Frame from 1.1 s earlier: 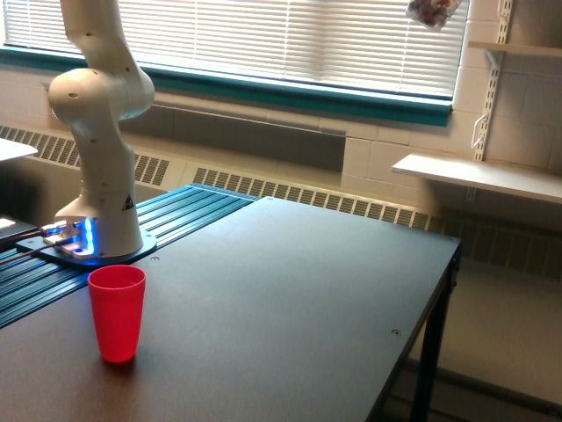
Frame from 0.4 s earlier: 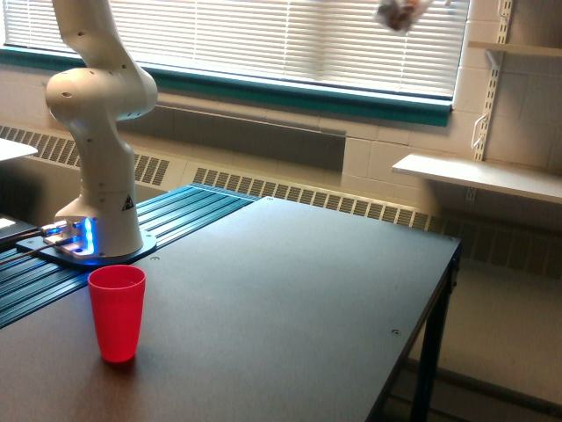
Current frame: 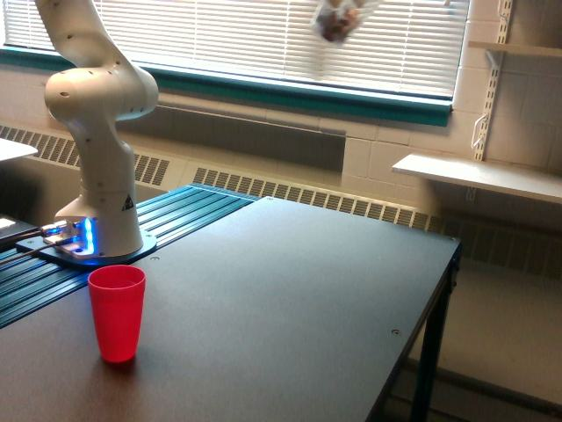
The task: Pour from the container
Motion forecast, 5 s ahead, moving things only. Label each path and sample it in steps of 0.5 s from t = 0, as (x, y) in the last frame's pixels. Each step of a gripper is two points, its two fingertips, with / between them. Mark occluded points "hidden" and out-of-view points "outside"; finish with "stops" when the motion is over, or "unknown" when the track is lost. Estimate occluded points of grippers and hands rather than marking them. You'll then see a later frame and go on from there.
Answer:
clear plastic cup: (344, 12) (266, 12) (215, 43) (184, 60) (177, 99) (168, 131) (163, 157) (162, 175) (160, 188) (156, 197) (145, 207)
small reddish-brown pieces: (338, 24) (262, 24) (212, 60) (188, 74) (185, 110) (177, 140) (172, 166) (171, 183) (170, 194) (166, 202) (154, 215)
gripper: (355, 3)/(357, 3) (271, 4)/(275, 3) (214, 43)/(219, 42) (187, 69)/(192, 67) (182, 124)/(187, 123) (176, 135)/(180, 134) (165, 158)/(169, 156) (172, 183)/(176, 181) (170, 192)/(174, 191) (163, 195)/(166, 193) (152, 206)/(156, 205)

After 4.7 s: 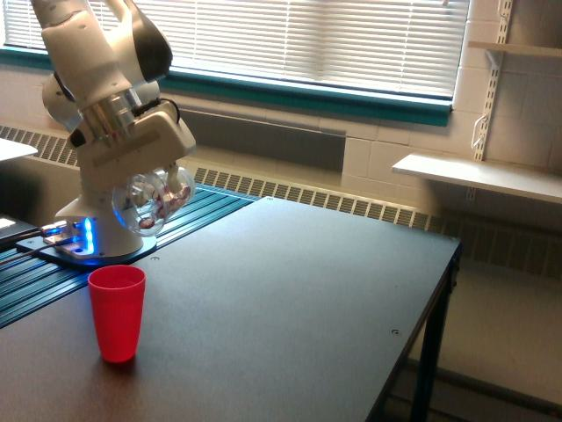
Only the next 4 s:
clear plastic cup: (153, 201) (140, 211) (141, 215) (142, 220) (143, 224) (142, 226) (140, 229) (142, 230) (145, 232)
small reddish-brown pieces: (162, 207) (148, 220) (150, 222) (153, 224) (155, 227) (151, 231) (148, 236) hidden hidden
gripper: (158, 199)/(162, 198) (146, 208)/(150, 207) (141, 212)/(144, 211) (143, 216)/(146, 216) (149, 220)/(153, 220) (141, 223)/(145, 223) (139, 223)/(142, 223) (146, 227)/(149, 227) (149, 228)/(153, 228)

